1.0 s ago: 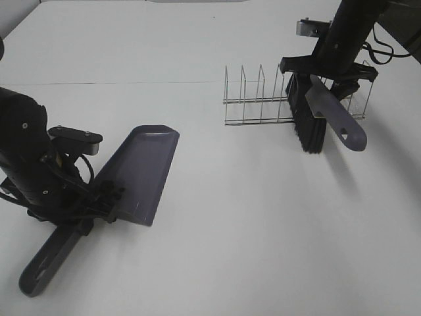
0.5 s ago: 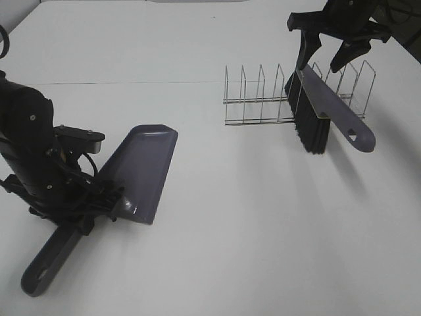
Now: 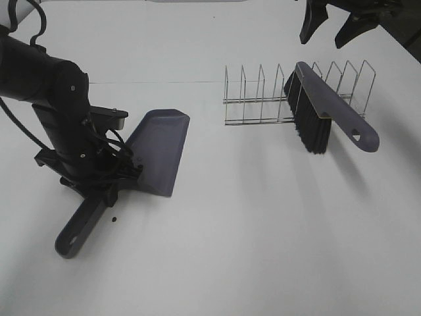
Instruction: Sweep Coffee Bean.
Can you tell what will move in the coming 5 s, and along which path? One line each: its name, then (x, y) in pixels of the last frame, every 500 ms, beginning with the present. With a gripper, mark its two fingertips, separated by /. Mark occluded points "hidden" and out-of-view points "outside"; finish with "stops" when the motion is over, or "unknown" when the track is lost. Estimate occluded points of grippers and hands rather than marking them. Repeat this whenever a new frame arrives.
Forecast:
left gripper: (111, 205)/(88, 197) (117, 205)/(89, 197) (92, 182)/(59, 177) (58, 153)/(21, 151) outside outside outside outside outside outside outside
right gripper: (303, 43)/(338, 47) (326, 18)/(366, 22) outside outside outside outside outside outside outside outside outside

